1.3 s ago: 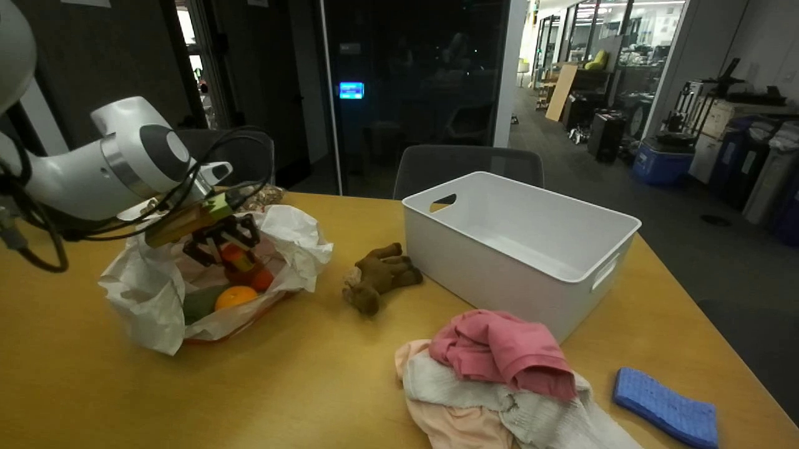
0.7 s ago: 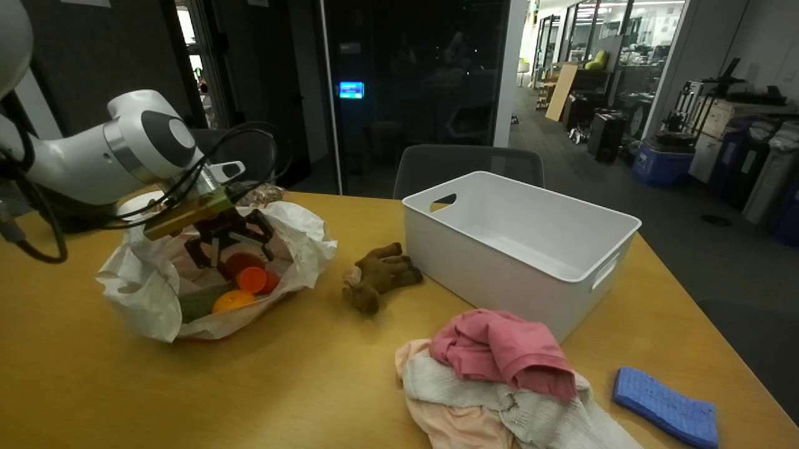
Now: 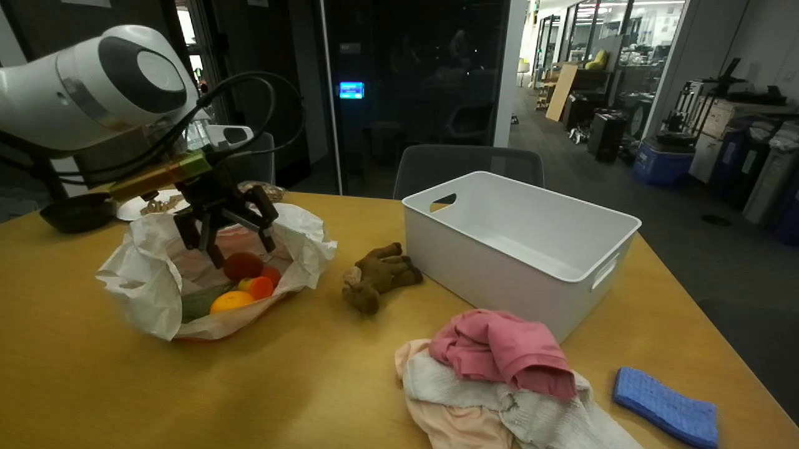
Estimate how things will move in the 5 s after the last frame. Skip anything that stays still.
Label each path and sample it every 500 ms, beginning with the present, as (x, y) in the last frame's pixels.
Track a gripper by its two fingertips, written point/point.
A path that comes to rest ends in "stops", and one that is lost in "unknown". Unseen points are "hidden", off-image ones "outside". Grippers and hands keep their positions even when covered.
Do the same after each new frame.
brown plush animal: (380, 277) (380, 277) (380, 277) (380, 277) (380, 277) (378, 279) (373, 281) (336, 294) (277, 297) (230, 272) (213, 265)
gripper: (272, 250)/(226, 266) (330, 247)/(284, 252) (382, 260)/(340, 255) (399, 267)/(361, 262) (393, 285)/(360, 276) (384, 289)/(370, 285) (382, 288)/(376, 287) (352, 305)/(345, 306) (292, 303)/(284, 305) (247, 265)/(240, 269) (225, 263)/(218, 268)

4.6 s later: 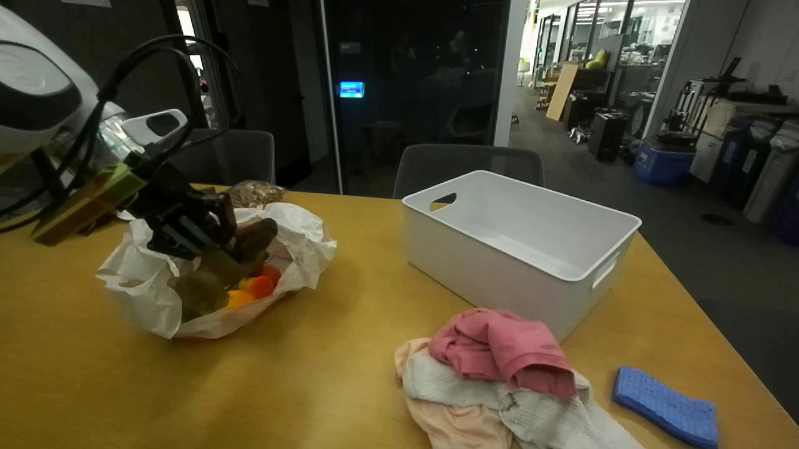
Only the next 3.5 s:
brown plush animal: (221, 267) (211, 265) (219, 264) (231, 263) (239, 263) (246, 267) stops
gripper: (242, 261)/(235, 266) (223, 261)/(216, 266) (232, 251)/(227, 255) (255, 262)/(249, 265) (259, 259)/(243, 269) (261, 239)/(225, 259) (241, 229)/(199, 248) (217, 233)/(164, 249)

